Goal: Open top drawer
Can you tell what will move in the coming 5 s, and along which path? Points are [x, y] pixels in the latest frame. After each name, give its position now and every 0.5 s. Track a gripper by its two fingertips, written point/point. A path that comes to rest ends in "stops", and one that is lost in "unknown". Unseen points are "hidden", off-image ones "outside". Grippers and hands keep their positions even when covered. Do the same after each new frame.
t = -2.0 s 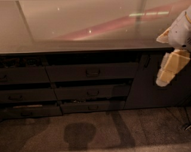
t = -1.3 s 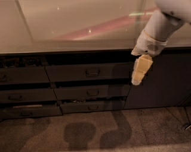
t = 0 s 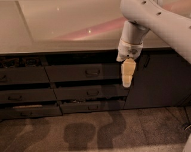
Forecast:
robot gripper: [117, 60]/[126, 86] [118, 60]/[125, 87] [123, 57]/[129, 91] [122, 62]/[128, 101] [121, 64]/[128, 104] [119, 63]/[128, 104] [118, 63]/[128, 105] [119, 62]/[128, 103] [122, 60]/[129, 95] [124, 58]/[128, 88] [124, 55]/[127, 83]

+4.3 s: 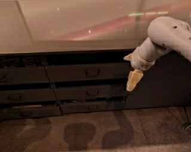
robot gripper: [124, 58]/[129, 90] [124, 56]/[128, 84] [124, 54]/[126, 79] [124, 52]/[125, 75] [124, 53]/[125, 77] [123, 56]/[125, 81] [123, 61]/[125, 90] [122, 61]/[125, 89] [122, 62]/[124, 88] [123, 61]/[125, 87] [123, 60]/[125, 86]

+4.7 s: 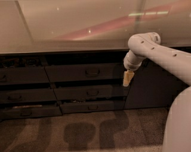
robot gripper: [124, 60]/[125, 86] [123, 60]/[126, 86] [123, 59]/[125, 84] [122, 58]/[124, 83] [124, 60]/[126, 84] [124, 61]/[125, 84] [124, 61]/[125, 84] [124, 62]/[125, 84] [124, 65]/[124, 79] [124, 68]/[124, 74] [124, 69]/[124, 72]

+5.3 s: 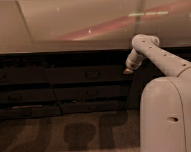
robot gripper: [124, 70]/[124, 73] [124, 70]/[124, 74] [124, 71]/[124, 75] [125, 72]/[124, 75] [125, 72]/[125, 76] [125, 73]/[125, 76] [125, 73]/[125, 77] [126, 73]/[126, 77] [126, 74]/[126, 78] stops

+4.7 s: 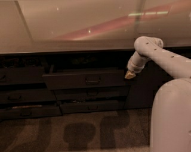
dark drawer with metal handle: [92, 76] [92, 76] [92, 77] [92, 77] [92, 77] [92, 78] [92, 78] [92, 78] stops
green snack bag: [84, 60] [84, 61] [84, 61] [84, 62] [84, 62] [84, 63] [84, 63] [84, 64] [84, 64] [84, 66] [84, 66]
robot gripper: [126, 74]/[125, 78] [126, 74]/[126, 79] [126, 75]/[126, 80] [126, 75]/[126, 81] [127, 75]/[127, 81] [127, 76]/[127, 82] [127, 76]/[127, 83] [127, 76]/[127, 84] [127, 77]/[128, 84] [127, 77]/[128, 85] [127, 78]/[129, 86]

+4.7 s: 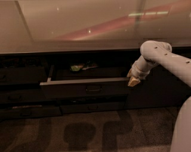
robot gripper: [127, 77]/[129, 86] [127, 78]/[129, 86] [128, 79]/[130, 87] [128, 79]/[130, 88] [129, 75]/[131, 88] [129, 68]/[133, 90] [130, 65]/[134, 90] [130, 64]/[134, 89] [130, 70]/[132, 83] [130, 75]/[132, 79] [129, 76]/[130, 78]

